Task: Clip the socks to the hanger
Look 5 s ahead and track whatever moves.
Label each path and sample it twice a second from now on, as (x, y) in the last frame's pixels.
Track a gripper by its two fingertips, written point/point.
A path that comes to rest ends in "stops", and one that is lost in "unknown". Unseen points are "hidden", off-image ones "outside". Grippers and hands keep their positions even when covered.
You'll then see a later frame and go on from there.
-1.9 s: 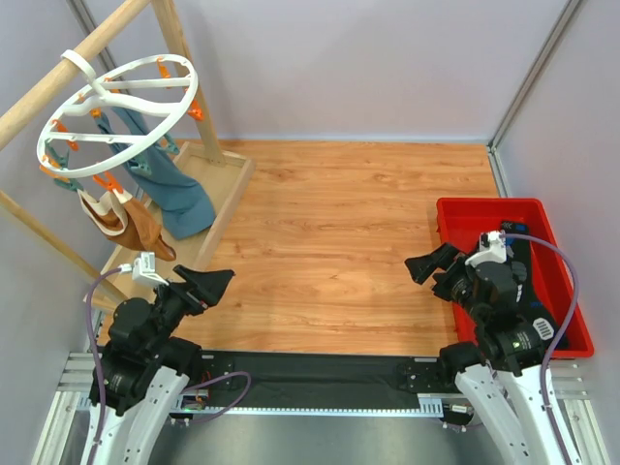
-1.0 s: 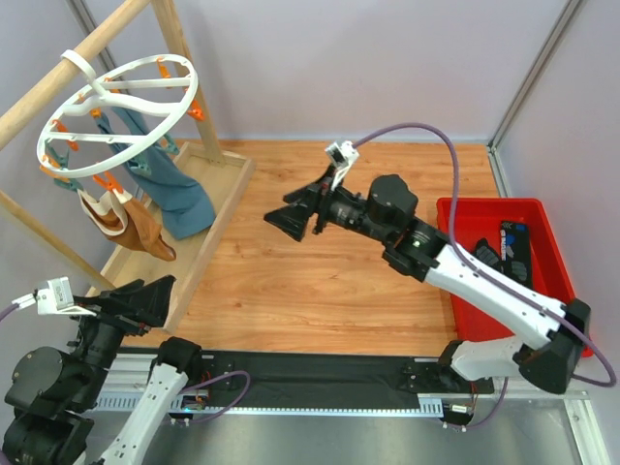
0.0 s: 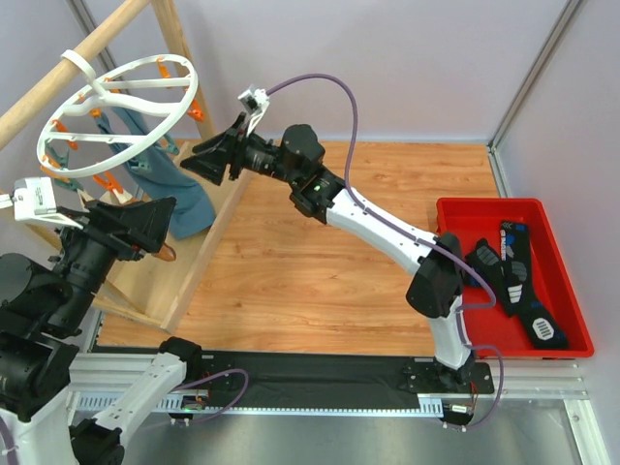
robot's left gripper: (145, 201)/(172, 196) (164, 189)/(182, 184) (143, 192)/(163, 188) (139, 193)/(159, 190) (138, 194)/(159, 191) (142, 194)/(164, 192) (146, 180)/(172, 176) (141, 188)/(167, 184) (141, 190)/(167, 188) stops
robot's right gripper: (182, 160)/(193, 148) (196, 132)/(198, 128) (185, 141)/(185, 137) (175, 145)/(174, 141) (169, 148)/(168, 143) (169, 147)/(168, 146) (172, 161)/(172, 161) (170, 156)/(170, 148) (167, 154)/(168, 146) (163, 156)/(163, 149) (164, 152)/(163, 150)

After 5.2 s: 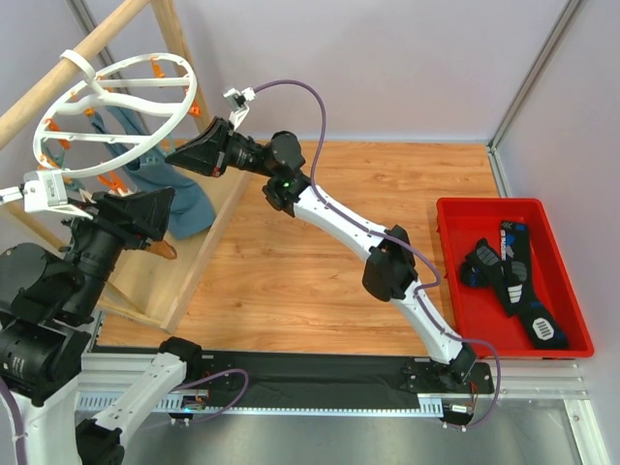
robot's left gripper: (147, 191)/(172, 187) (168, 162)/(189, 151) (144, 156)/(164, 143) (159, 150)/(181, 137) (146, 160)/(169, 145) (157, 161)/(180, 145) (155, 156)/(174, 142) (164, 148)/(175, 142) (164, 141)/(173, 136) (161, 147)/(171, 141) (158, 150)/(168, 145)
robot's right gripper: (165, 156)/(165, 155) (169, 154)/(169, 154) (170, 159)/(170, 158) (172, 162)/(172, 161) (172, 165)/(172, 164) (173, 166)/(173, 164) (172, 164)/(173, 163) (173, 163)/(174, 162) (177, 182)/(186, 166) (255, 182)/(277, 175) (463, 220)/(477, 233)

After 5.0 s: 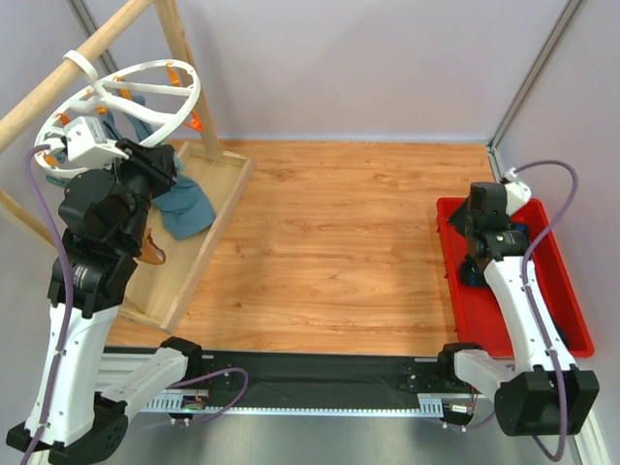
black sock with blue and grey marks: (528, 289) (528, 289) (528, 289) (528, 289) (528, 288) (520, 264) (454, 225) (318, 211) (256, 209) (228, 213) (223, 213)
robot's left gripper: (159, 150)/(168, 145) (162, 155)/(171, 150) (178, 147)/(185, 142) (179, 143)/(186, 138) (176, 142)/(183, 137) (174, 144)/(181, 139) (177, 152)/(184, 148) stops
robot's right gripper: (456, 216)/(470, 227) (492, 247)/(504, 263) (498, 231)/(510, 246) (501, 228)/(513, 243) (506, 241)/(507, 243) (502, 229)/(502, 229) (469, 184)/(469, 184) (330, 177)/(330, 177) (244, 192)/(244, 192) (225, 193)/(225, 193) (217, 195)/(217, 195)

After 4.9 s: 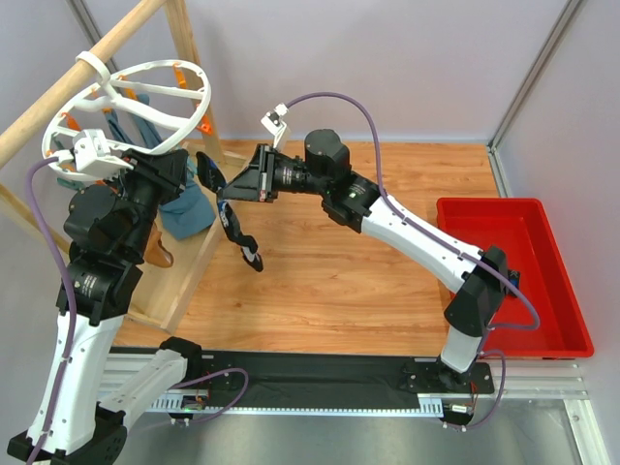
black sock with blue and grey marks: (227, 210) (221, 217) (226, 218) (220, 221) (220, 217) (213, 220) (206, 216) (201, 212) stops
robot's left gripper: (177, 153)/(183, 149) (176, 153)/(182, 150) (176, 153)/(183, 150) (176, 153)/(183, 150) (176, 154)/(182, 150) (174, 154)/(180, 150) (157, 165)/(184, 150) (141, 203)/(165, 194) (152, 252)/(172, 249) (152, 256)/(168, 253) (138, 255)/(157, 251)
robot's right gripper: (218, 194)/(218, 194) (219, 198)/(219, 198) (219, 201)/(219, 201) (216, 205)/(216, 205) (213, 201)/(213, 201) (204, 194)/(204, 194) (195, 193)/(195, 193) (207, 207)/(222, 205) (285, 218)/(305, 207) (239, 162)/(256, 149) (219, 165)/(231, 149)

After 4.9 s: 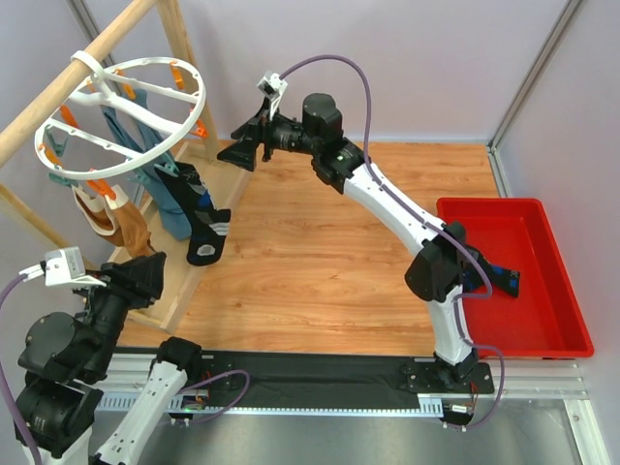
white round clip hanger: (120, 117) (120, 117) (120, 117) (118, 117) (115, 115) (111, 108) (112, 109) stops
black sock with blue and grey marks: (198, 212) (197, 214) (197, 213) (198, 215) (198, 215) (208, 207) (210, 201) (213, 195) (215, 189) stops
robot's left gripper: (144, 256)/(162, 252) (97, 258)/(117, 252) (98, 212)/(124, 203) (45, 241)/(67, 234) (41, 242)/(64, 235) (57, 240)/(81, 233) (76, 235)/(101, 229) (82, 234)/(106, 229) (90, 232)/(115, 228) (92, 232)/(116, 228) (105, 230)/(128, 227)
robot's right gripper: (218, 156)/(231, 138) (224, 239)/(240, 223) (203, 255)/(212, 243) (137, 199)/(149, 187) (134, 182)/(149, 178) (151, 161)/(168, 160) (169, 156)/(182, 153) (172, 170)/(185, 163) (170, 148)/(176, 143) (169, 154)/(175, 149) (172, 160)/(176, 157)

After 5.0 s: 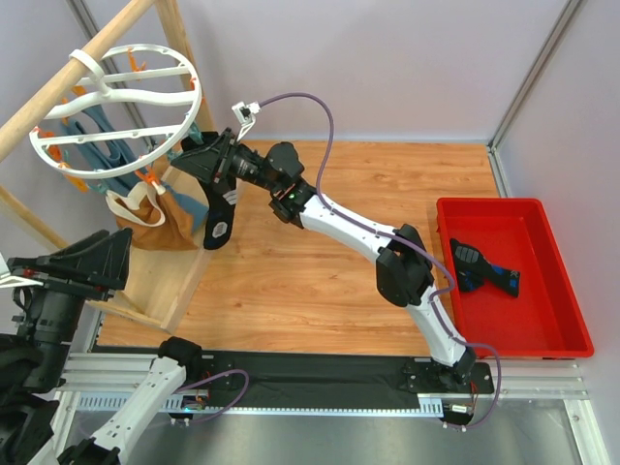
robot's left gripper: (105, 230)/(128, 227) (115, 227)/(136, 224) (116, 227)/(137, 225) (110, 229)/(130, 228) (110, 230)/(131, 228) (110, 230)/(131, 228) (110, 230)/(131, 228) (114, 230)/(134, 229) (149, 211)/(170, 209) (173, 189)/(199, 183) (172, 174)/(205, 165)
robot's right gripper: (172, 160)/(176, 157) (174, 168)/(182, 165) (200, 148)/(198, 161) (198, 162)/(190, 182) (195, 145)/(180, 167) (184, 143)/(171, 162) (178, 143)/(172, 152) (182, 164)/(181, 166) (204, 154)/(206, 161) (263, 181)/(277, 182) (313, 212)/(329, 208)

